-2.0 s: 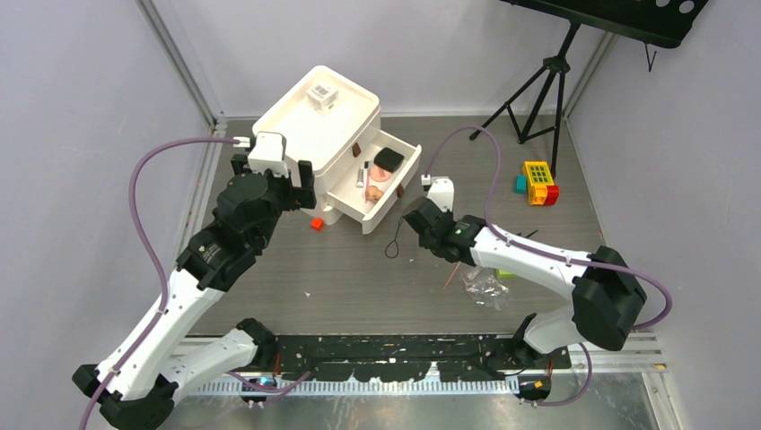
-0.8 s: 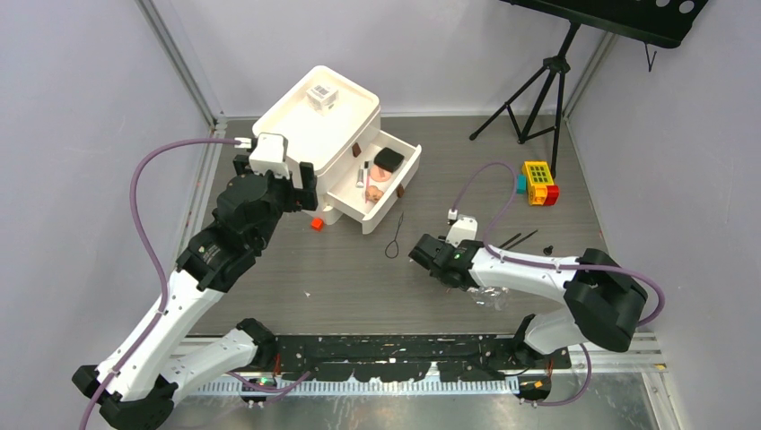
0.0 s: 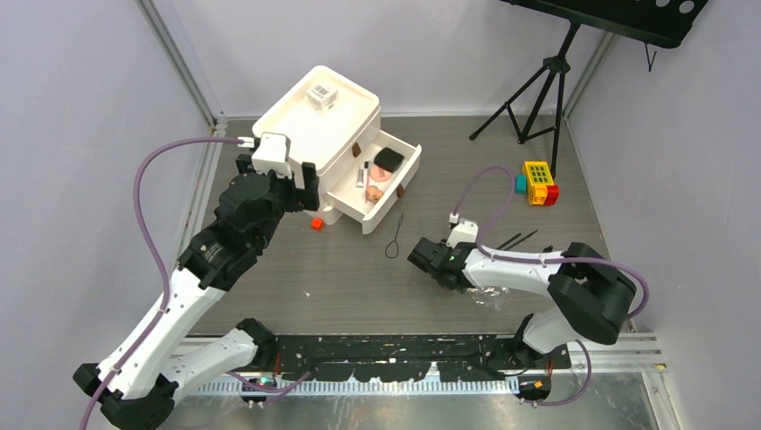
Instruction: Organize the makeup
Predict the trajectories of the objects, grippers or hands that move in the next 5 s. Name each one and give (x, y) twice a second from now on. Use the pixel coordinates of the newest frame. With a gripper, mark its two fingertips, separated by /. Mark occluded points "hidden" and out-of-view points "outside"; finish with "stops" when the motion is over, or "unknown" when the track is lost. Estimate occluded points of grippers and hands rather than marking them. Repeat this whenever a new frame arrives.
robot's right gripper: (446, 270)/(457, 273) (423, 243)/(434, 244) (427, 235)/(439, 238) (435, 227)/(442, 229) (441, 229)/(442, 229) (449, 229)/(450, 229) (421, 168)/(422, 168) (386, 161)/(388, 162) (395, 150)/(411, 157) (495, 208)/(511, 219) (507, 234)/(517, 243)

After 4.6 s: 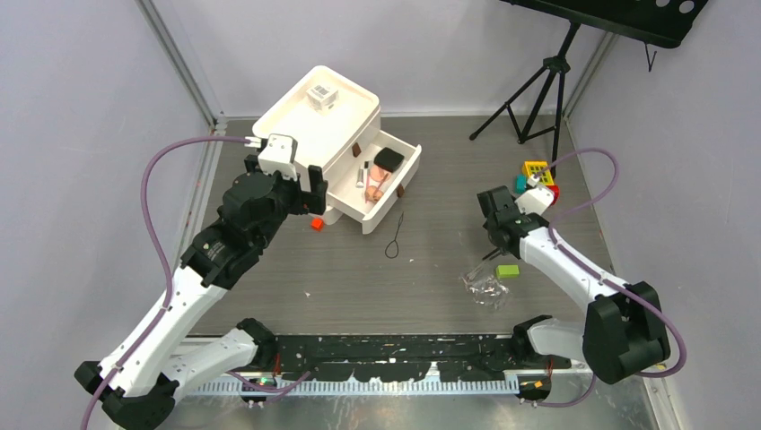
long thin black makeup brush: (512, 245) (512, 245) (512, 245) (512, 244) (511, 242) (511, 241) (510, 236) (480, 218) (428, 194) (405, 188) (401, 188)
robot's right gripper: (499, 224)/(514, 236) (509, 237)/(517, 245) (511, 244)/(518, 250) (510, 246)/(517, 252) (509, 241)/(514, 246) (509, 241)/(510, 242) (512, 232)/(513, 233) (474, 203)/(474, 204) (403, 160)/(403, 160) (434, 185)/(443, 190) (492, 229)/(504, 237)

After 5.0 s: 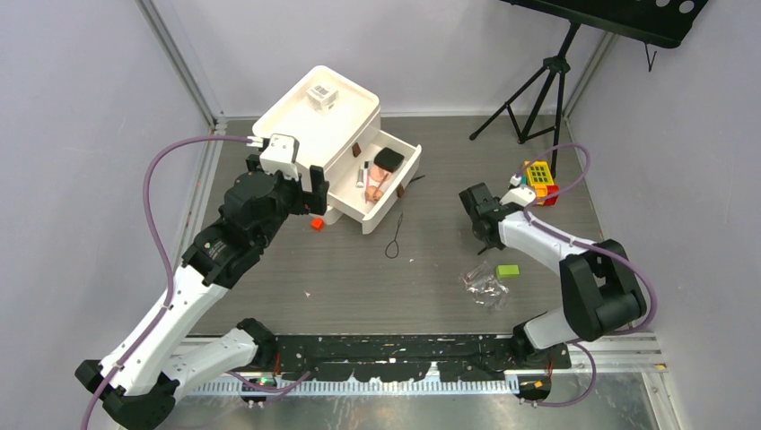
black makeup pencil: (497, 240) hidden hidden hidden hidden hidden hidden hidden hidden (363, 191) (363, 191)
robot's right gripper: (492, 230)/(503, 238) (491, 241)/(498, 246) (478, 233)/(480, 234) (439, 225)/(450, 229) (443, 220)/(452, 223) (452, 220)/(452, 221) (460, 217)/(460, 217) (424, 160)/(424, 160) (365, 156)/(374, 161) (446, 136)/(455, 143) (445, 174)/(446, 176)

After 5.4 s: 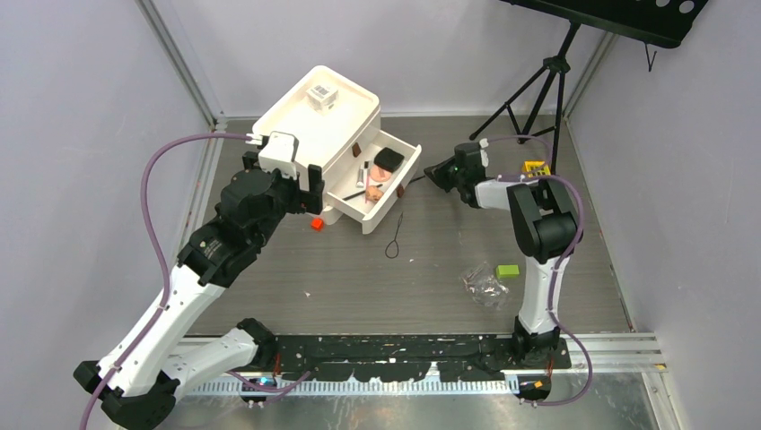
long thin black makeup brush: (401, 188) (401, 188) hidden hidden (410, 210) (410, 219) (411, 220) (411, 220) (411, 220) hidden hidden
robot's right gripper: (426, 171)/(426, 171) (413, 171)/(413, 171) (403, 176)/(403, 176) (402, 182)/(402, 182) (412, 202)/(412, 202) (427, 220)/(427, 220) (424, 230)/(424, 231) (417, 228)/(424, 230) (414, 227)/(422, 227) stops

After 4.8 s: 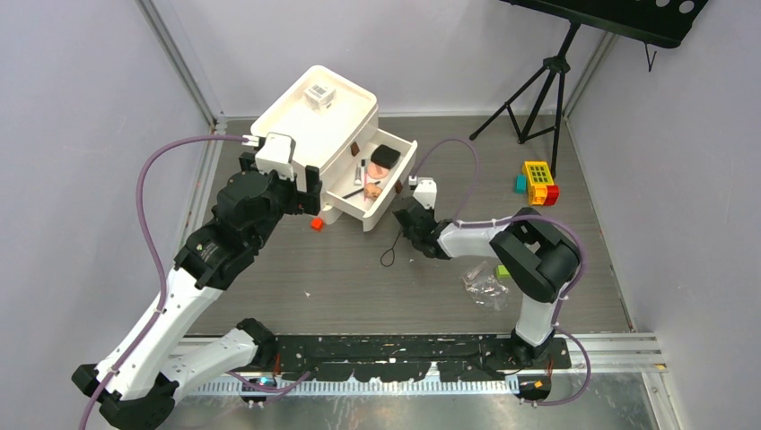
robot's right gripper: (411, 225)/(417, 225) (412, 227)/(415, 227) (415, 229)/(415, 229) (436, 228)/(436, 228) (425, 185)/(426, 185) (461, 242)/(478, 248) (464, 250)/(477, 256) (460, 243)/(465, 245) (433, 227)/(440, 229) (429, 229)/(435, 231) (427, 232)/(427, 232)

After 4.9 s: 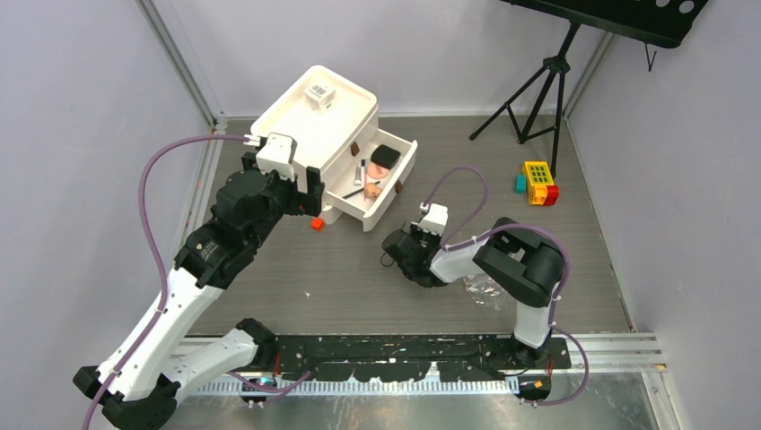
long thin black makeup brush: hidden hidden hidden (435, 249) (435, 249) hidden (435, 249) (440, 253) (446, 244) (430, 203) (393, 172)
robot's right gripper: (427, 232)/(427, 232) (434, 240)/(434, 240) (442, 228)/(442, 228) (438, 229)/(449, 232) (434, 242)/(445, 245) (428, 255)/(437, 257) (434, 253)/(440, 254) (439, 252)/(440, 253) (453, 241)/(453, 241) (435, 197)/(435, 197) (380, 166)/(381, 166)

